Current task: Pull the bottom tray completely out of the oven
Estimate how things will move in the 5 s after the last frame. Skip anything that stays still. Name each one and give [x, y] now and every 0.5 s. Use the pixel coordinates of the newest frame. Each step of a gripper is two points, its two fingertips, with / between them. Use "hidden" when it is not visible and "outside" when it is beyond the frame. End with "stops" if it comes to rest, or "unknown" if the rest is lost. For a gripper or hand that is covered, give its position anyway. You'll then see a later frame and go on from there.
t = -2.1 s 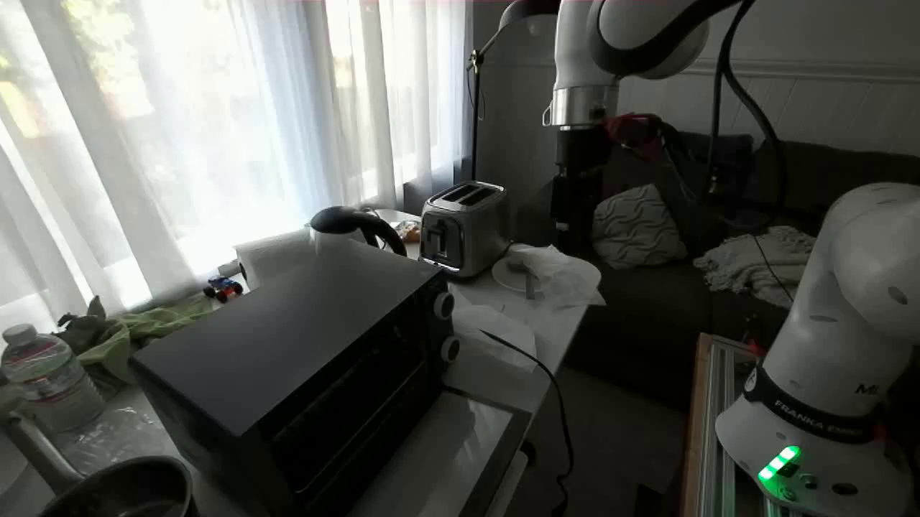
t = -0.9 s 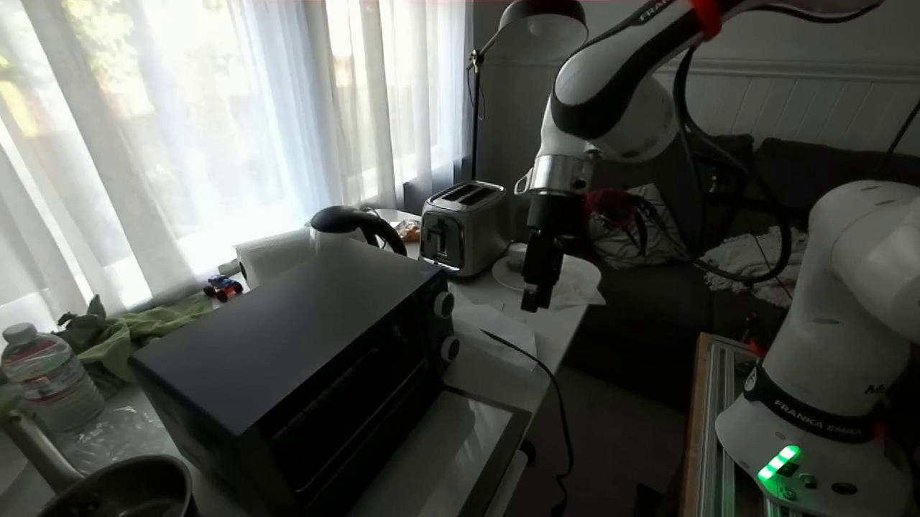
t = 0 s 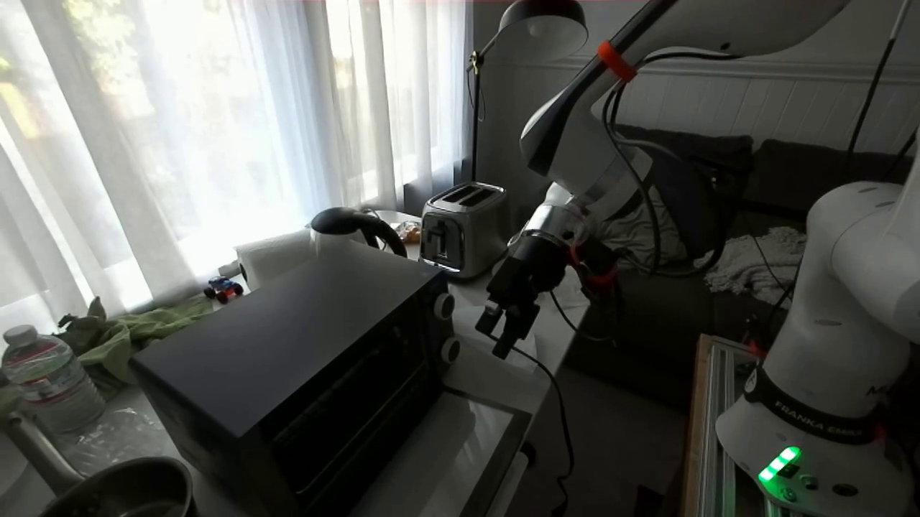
gripper: [501, 357]/[485, 335] [499, 360]/[484, 334] [493, 384]/[482, 350] [481, 384]/[469, 349] [474, 393]/[463, 349] [449, 392]/[439, 347] [434, 387]/[423, 344] [423, 391]/[411, 354] [414, 390]/[402, 352] [404, 385]/[395, 361] [403, 388]/[395, 367]

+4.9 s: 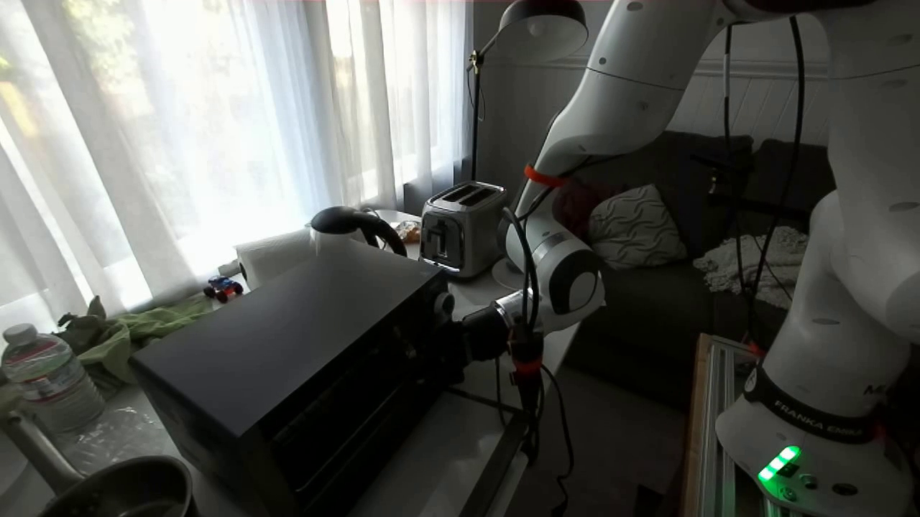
wire oven rack: [313, 409] [313, 409] [313, 409] [313, 409] [316, 410] [321, 414] [330, 420] [341, 426] [353, 433] [363, 438] [362, 444]
gripper: [401, 385]/[395, 369] [402, 389]/[396, 371] [399, 385]/[398, 381] [400, 385]/[398, 381] [407, 387]/[406, 384] [415, 390]/[414, 387] [425, 393]/[424, 390] [437, 397]/[436, 394] [452, 401]/[451, 397] [464, 405]/[463, 402] [474, 411]/[472, 403]

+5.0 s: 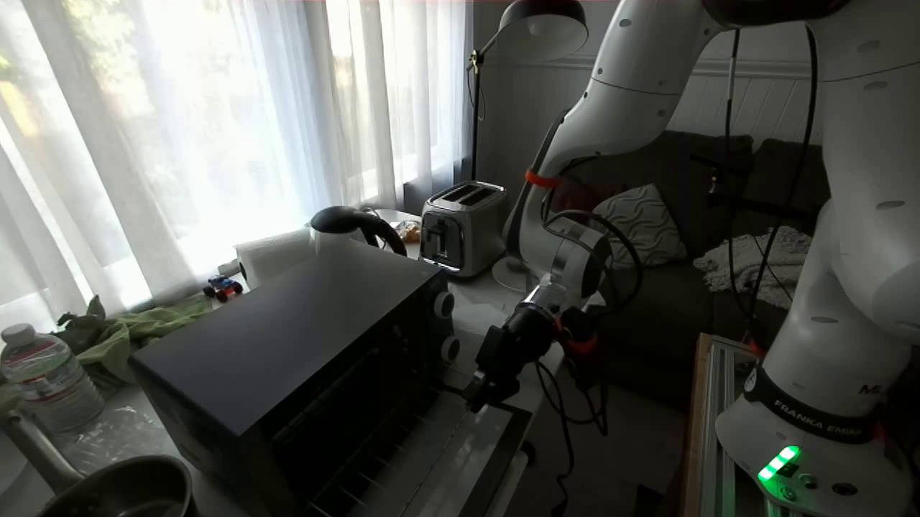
gripper: [474, 411]/[472, 403] [489, 407]/[480, 377] [499, 399]/[489, 359] [500, 384]/[494, 342] [497, 392]/[490, 348] [493, 404]/[486, 362] [481, 412]/[473, 369] [478, 412]/[470, 373] [475, 406]/[470, 385] [481, 412]/[473, 380] [479, 409]/[475, 393]

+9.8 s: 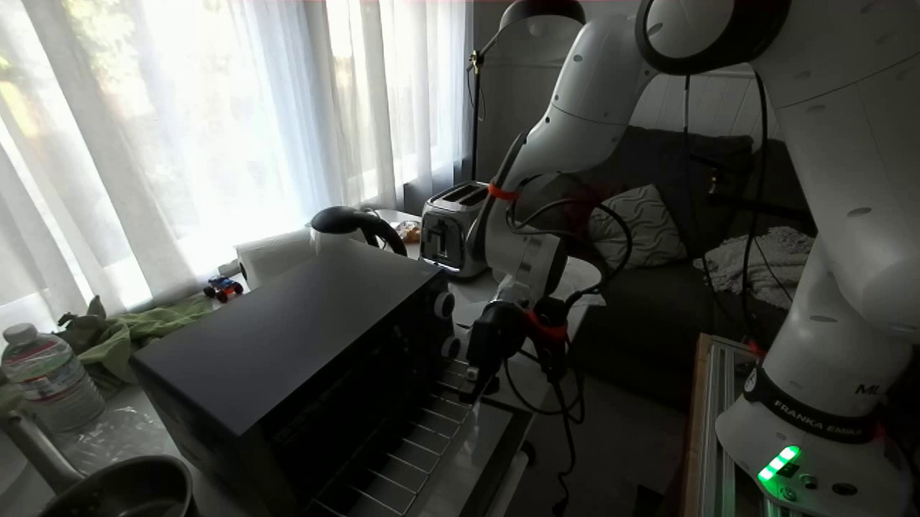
wire oven rack: [374, 438] [383, 437] [398, 440] [413, 445] [425, 449] [435, 451] [446, 453] [450, 456] [454, 458] [459, 461] [462, 462]
gripper: [471, 403]/[471, 399] [482, 393]/[481, 389] [497, 393]/[497, 390] [510, 399]/[510, 396] [520, 406]/[520, 403] [529, 410]/[529, 407] [537, 411]/[537, 409] [543, 414]/[542, 408] [547, 425]/[539, 392] [553, 431]/[538, 380] [561, 436]/[542, 384]

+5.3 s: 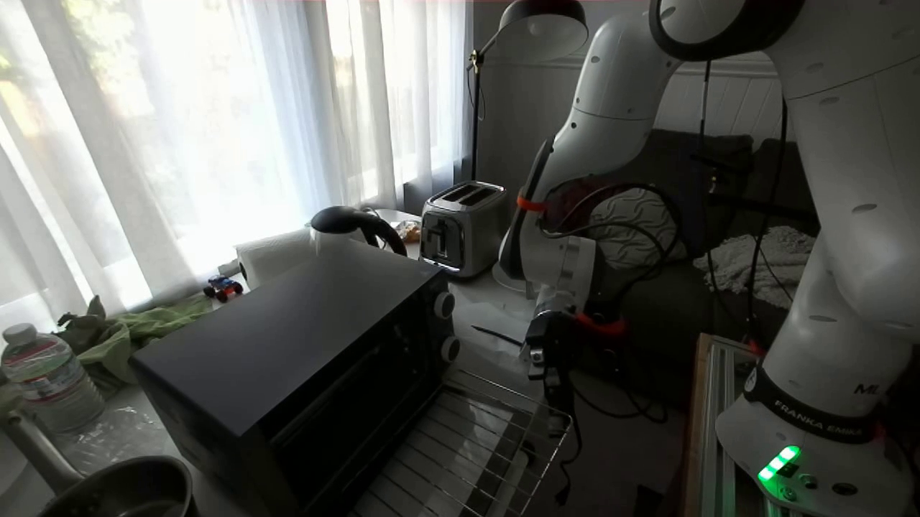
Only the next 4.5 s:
gripper: [562, 435]/[542, 383] [558, 435]/[534, 387] [554, 435]/[529, 392] [546, 434]/[522, 393] [537, 416]/[515, 378] [531, 384]/[513, 352] [550, 357]/[537, 336] [538, 304]/[525, 289] [544, 266]/[533, 255] [567, 253]/[562, 244]

